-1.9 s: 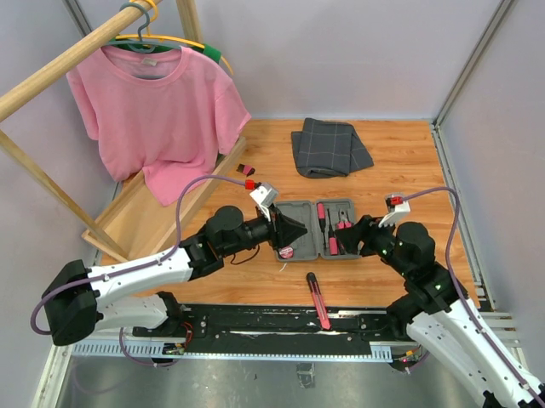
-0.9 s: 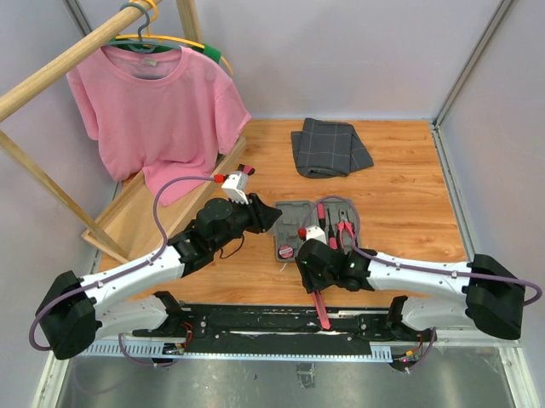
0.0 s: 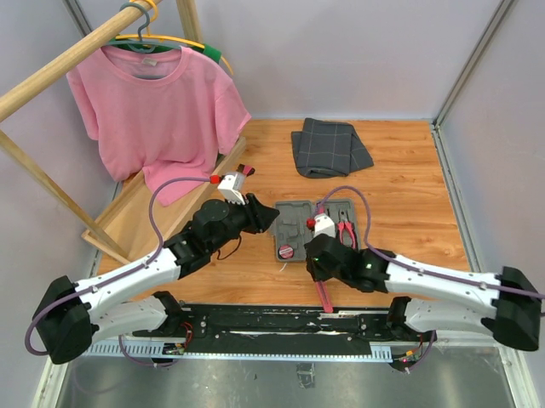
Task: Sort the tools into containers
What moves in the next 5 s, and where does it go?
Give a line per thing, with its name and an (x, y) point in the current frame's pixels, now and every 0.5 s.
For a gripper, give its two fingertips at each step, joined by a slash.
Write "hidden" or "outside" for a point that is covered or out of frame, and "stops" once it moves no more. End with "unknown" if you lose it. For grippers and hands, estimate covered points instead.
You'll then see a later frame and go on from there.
pink and black utility knife: (321, 285) (325, 247) (327, 230) (328, 225) (329, 223) (322, 217) (312, 214) (302, 213) (299, 223) (299, 237) (300, 238)
robot's left gripper: (269, 208)/(278, 210) (278, 212)/(289, 216) (304, 225)/(316, 234) (314, 233)/(325, 243) (320, 240)/(321, 241) (312, 235)/(314, 236) (303, 234)/(306, 236) (290, 229)/(292, 231) (285, 239)/(287, 241) (284, 250)/(286, 252) (285, 254)/(286, 257)
robot's right gripper: (309, 266)/(316, 263) (332, 216)/(339, 216) (334, 208)/(340, 211) (337, 206)/(342, 209) (339, 203)/(344, 206) (347, 204)/(362, 208) (342, 214)/(364, 209) (308, 238)/(325, 215) (316, 239)/(321, 213) (316, 242)/(309, 222) (315, 234)/(312, 227)

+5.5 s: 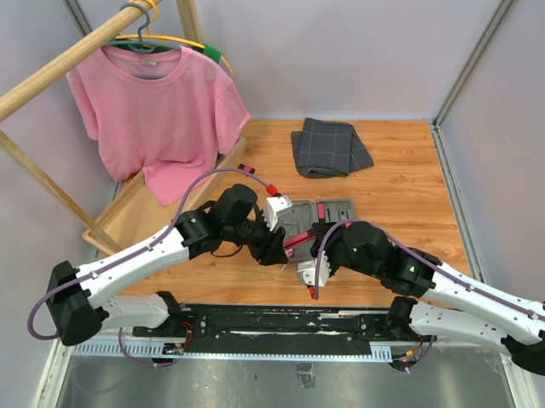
pink and black utility knife: (301, 237) (308, 234) (304, 222) (304, 218) (302, 208) (299, 202) (296, 205) (295, 207) (296, 207) (301, 212) (303, 215)
robot's left gripper: (282, 250)/(288, 261) (278, 228)/(290, 246) (276, 208)/(291, 225) (281, 207)/(297, 223) (288, 205)/(304, 220) (284, 198)/(300, 205) (284, 190)/(296, 194) (292, 192)/(295, 193) (293, 192)/(295, 193) (300, 199)/(303, 200) (302, 202)/(305, 203)
robot's right gripper: (314, 234)/(311, 226) (315, 235)/(314, 227) (314, 233)/(319, 224) (307, 232)/(313, 225) (303, 223)/(310, 217) (299, 219)/(306, 213) (297, 223)/(304, 217) (296, 225)/(303, 219) (295, 230)/(310, 217) (305, 226)/(318, 215) (301, 227)/(311, 219)

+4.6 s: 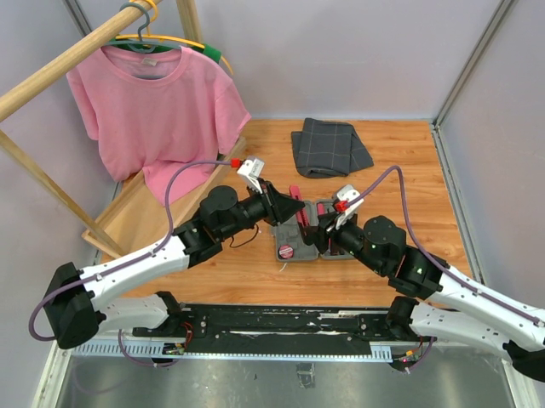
pink and black utility knife: (302, 214) (303, 215) (309, 213) (314, 211) (320, 209) (316, 216) (313, 223) (312, 225) stops
robot's left gripper: (301, 201)/(304, 202) (302, 202)/(305, 203) (303, 203)/(306, 204) (300, 201)/(308, 204) (290, 194)/(303, 198) (268, 185)/(281, 186) (256, 188)/(270, 187) (253, 189)/(267, 188) (252, 197)/(266, 197) (259, 209)/(271, 209) (267, 220)/(276, 219)
robot's right gripper: (305, 226)/(317, 216) (301, 226)/(310, 220) (299, 226)/(307, 220) (302, 224)/(309, 219) (316, 217)/(324, 214) (314, 224)/(321, 221) (311, 231)/(318, 229) (313, 234)/(320, 232) (317, 234)/(325, 233) (309, 232)/(316, 231) (308, 232)/(315, 231)

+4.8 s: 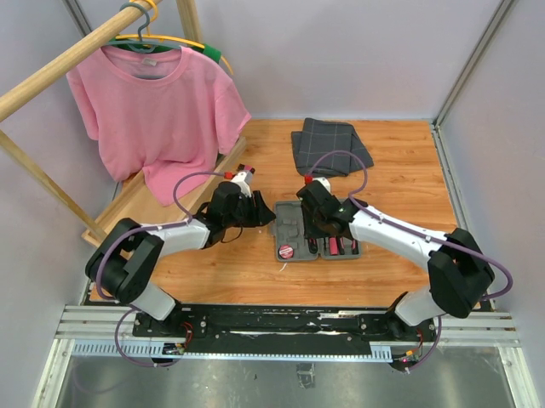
robot's left gripper: (265, 216)/(275, 215) (265, 225)/(274, 224) (270, 226)/(275, 226) stops

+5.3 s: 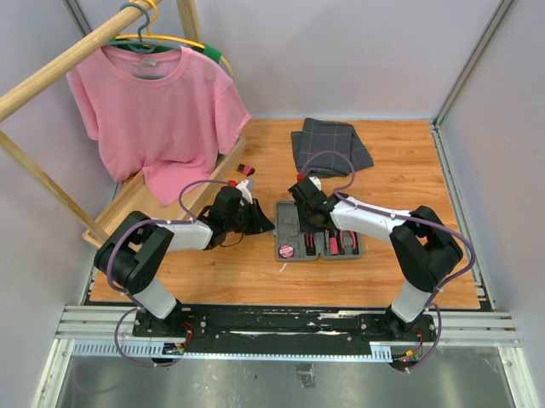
robot's left gripper: (273, 227)/(274, 227) (273, 226)/(274, 226) (263, 211)/(272, 211) (245, 199)/(257, 198) (242, 180)/(260, 178) (248, 167)/(264, 164) (244, 162)/(259, 160) (243, 164)/(256, 163) (243, 166)/(255, 165) (239, 176)/(250, 175) (239, 190)/(250, 190)
robot's right gripper: (306, 234)/(307, 234) (302, 234)/(307, 232) (313, 223)/(329, 219) (334, 240)/(354, 236) (336, 244)/(357, 241) (334, 247)/(355, 243) (329, 251)/(349, 245) (326, 253)/(347, 247) (325, 254)/(345, 248) stops

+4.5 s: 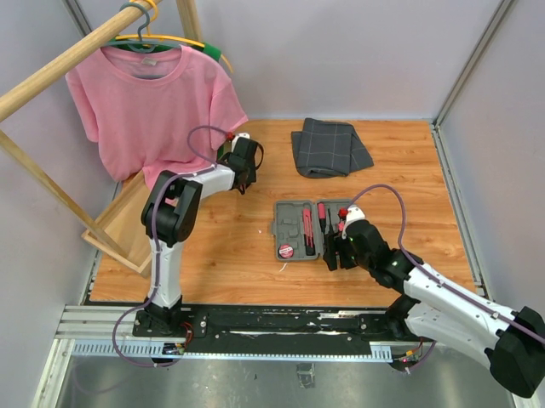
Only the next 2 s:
robot's left gripper: (238, 177)/(249, 176) (239, 192)/(249, 192) (239, 182)/(252, 182) (240, 184)/(251, 183) (238, 193)/(248, 192)

